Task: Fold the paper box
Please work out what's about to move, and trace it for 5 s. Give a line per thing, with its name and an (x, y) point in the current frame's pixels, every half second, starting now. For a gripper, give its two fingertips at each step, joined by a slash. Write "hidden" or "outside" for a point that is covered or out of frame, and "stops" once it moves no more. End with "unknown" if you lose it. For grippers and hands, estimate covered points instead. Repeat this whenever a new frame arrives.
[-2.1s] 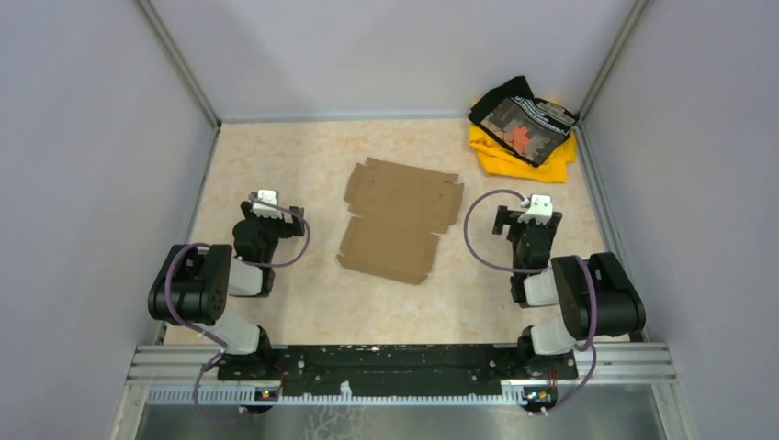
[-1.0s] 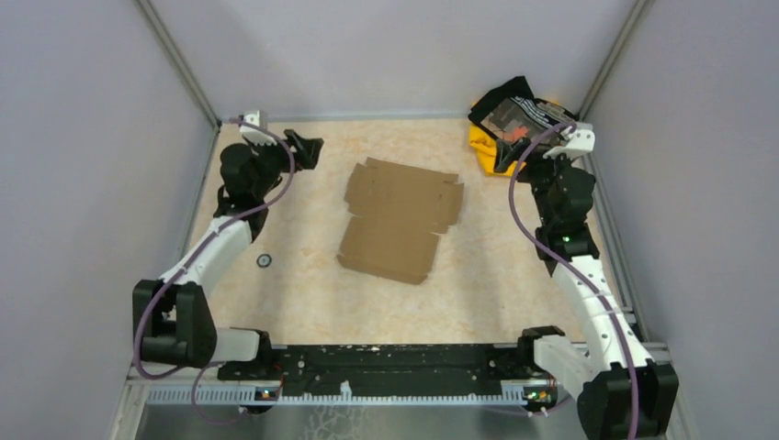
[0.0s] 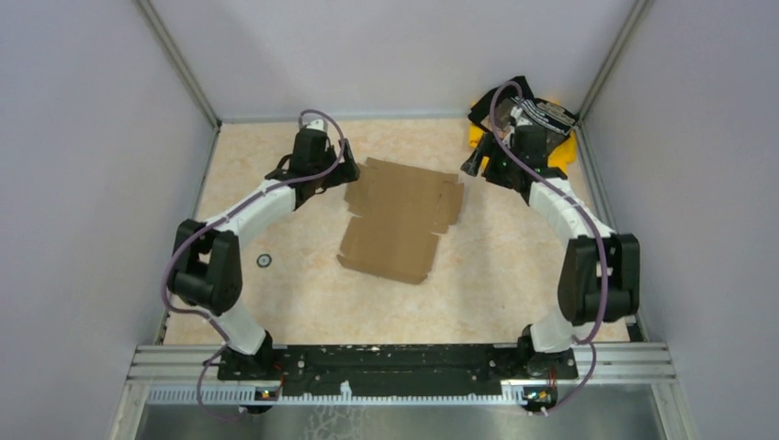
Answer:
robot's left gripper: (329, 176)/(357, 169) (340, 181)/(352, 177) (330, 196)/(349, 189) (340, 205)/(347, 202) (345, 212)/(348, 211) (342, 212)/(342, 212) (346, 210)/(346, 210) (353, 211)/(353, 211) stops
robot's right gripper: (463, 167)/(486, 175) (453, 158)/(473, 162) (446, 160)/(463, 163) (456, 202)/(471, 205) (449, 227)/(453, 228) (456, 232)/(457, 232) (450, 230)/(451, 230) (446, 229)/(447, 229) (442, 227)/(442, 227) (436, 221)/(437, 221) (430, 224)/(431, 225)

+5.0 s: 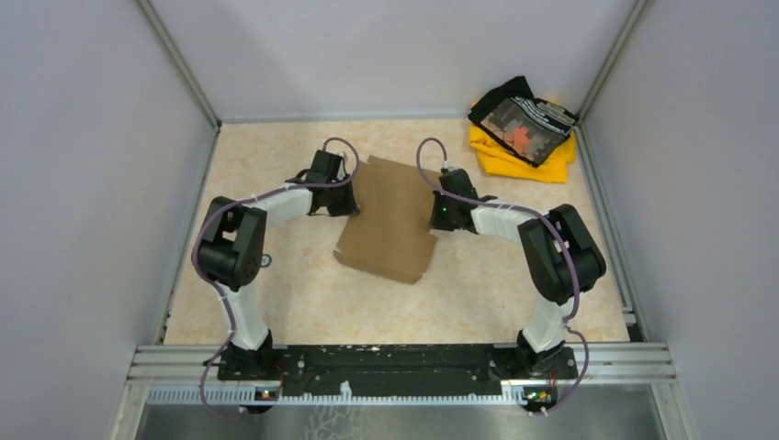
robot's left gripper: (359, 212)/(359, 212) (360, 212)/(360, 212) (366, 213)/(366, 213) (376, 215)/(376, 215) (369, 227)/(379, 226) (352, 215)/(365, 212) (337, 213)/(337, 213) (343, 218)/(343, 218) (347, 215)/(348, 214) (349, 216)/(356, 214) (352, 214)/(360, 211)
robot's right gripper: (429, 225)/(430, 225) (421, 223)/(423, 223) (418, 221)/(419, 221) (416, 221)/(419, 221) (430, 203)/(434, 203) (441, 209)/(445, 209) (440, 202)/(444, 203) (438, 204)/(441, 205) (434, 204)/(438, 204) (431, 202)/(435, 202) (425, 202)/(429, 202)

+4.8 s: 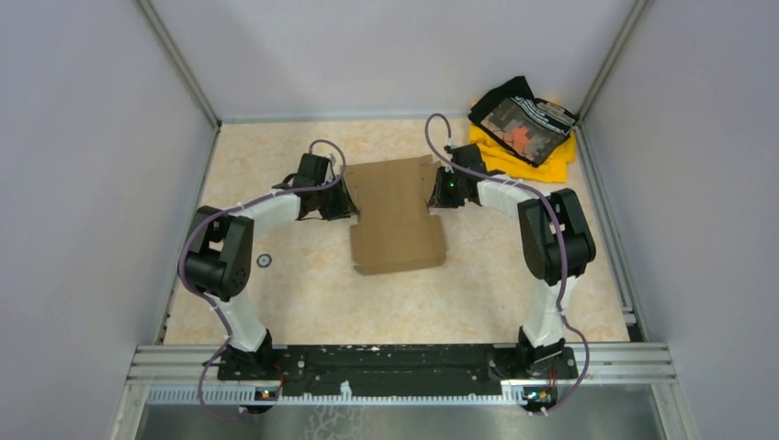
flat brown cardboard box: (394, 215) (395, 215) (395, 216) (396, 216) (397, 216) (398, 221) (400, 233) (401, 252) (402, 269) stops
robot's left gripper: (351, 214)/(358, 212) (354, 214)/(361, 211) (358, 211)/(366, 209) (363, 213)/(370, 211) (369, 213)/(376, 212) (370, 214)/(377, 213) (375, 227)/(383, 227) (377, 245)/(385, 246) (377, 225)/(392, 226) (343, 189)/(354, 187) (351, 196)/(355, 195)
robot's right gripper: (428, 205)/(432, 205) (424, 202)/(427, 203) (420, 204)/(424, 204) (420, 205)/(424, 204) (419, 205)/(424, 204) (419, 206)/(423, 205) (426, 226)/(431, 226) (428, 243)/(433, 242) (418, 225)/(424, 224) (469, 229)/(475, 230) (475, 228)/(480, 230)

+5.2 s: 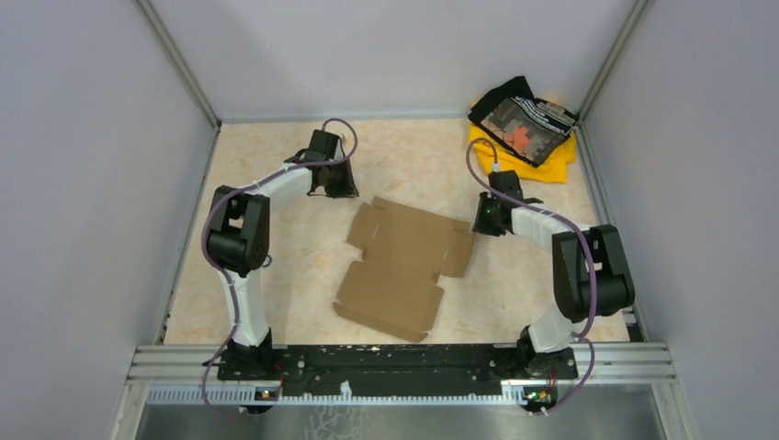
robot's left gripper: (353, 195)/(357, 194) (358, 196)/(362, 196) (360, 197)/(364, 196) (362, 196)/(366, 195) (362, 199)/(365, 198) (361, 198)/(363, 198) (364, 199)/(365, 199) (370, 201)/(372, 201) stops
robot's right gripper: (474, 229)/(480, 230) (470, 224)/(475, 225) (465, 214)/(470, 215) (463, 212)/(468, 214) (461, 212)/(466, 213) (460, 212)/(465, 213) (457, 212)/(462, 213) (450, 206)/(456, 207) (455, 209)/(461, 210) (471, 219)/(476, 221) (464, 225)/(470, 226)

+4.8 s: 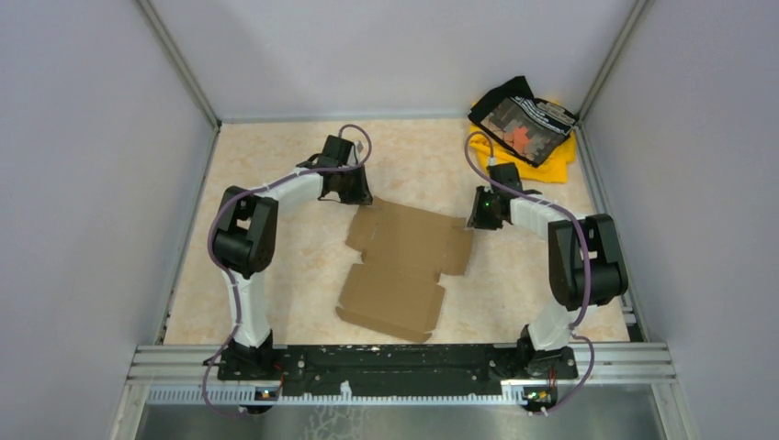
robot's right gripper: (468, 224)/(474, 226) (459, 216)/(465, 217) (453, 211)/(459, 211) (470, 213)/(476, 214) (467, 223)/(473, 224) (458, 216)/(463, 217) (453, 218)/(458, 219) (447, 216)/(453, 216) (444, 220)/(449, 220) stops

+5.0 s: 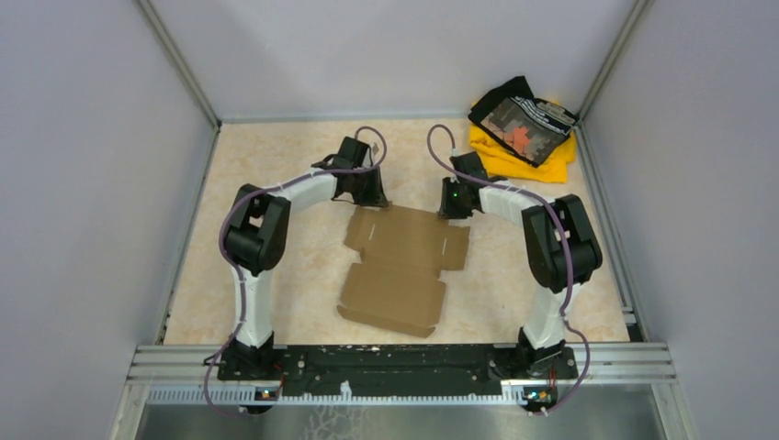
robot's left gripper: (384, 205)/(388, 204) (386, 205)/(390, 204) (386, 206)/(390, 205) (386, 205)/(391, 205) (373, 184)/(388, 184) (345, 159)/(376, 158) (342, 195)/(370, 194) (349, 207)/(377, 202) (352, 224)/(381, 221) (357, 241)/(385, 237) (357, 244)/(384, 241)
robot's right gripper: (439, 216)/(444, 217) (436, 214)/(442, 214) (435, 213)/(441, 212) (436, 209)/(441, 209) (425, 203)/(441, 202) (417, 183)/(448, 178) (410, 200)/(436, 190) (414, 172)/(435, 163) (411, 180)/(423, 172) (412, 202)/(422, 196) (405, 213)/(412, 207)

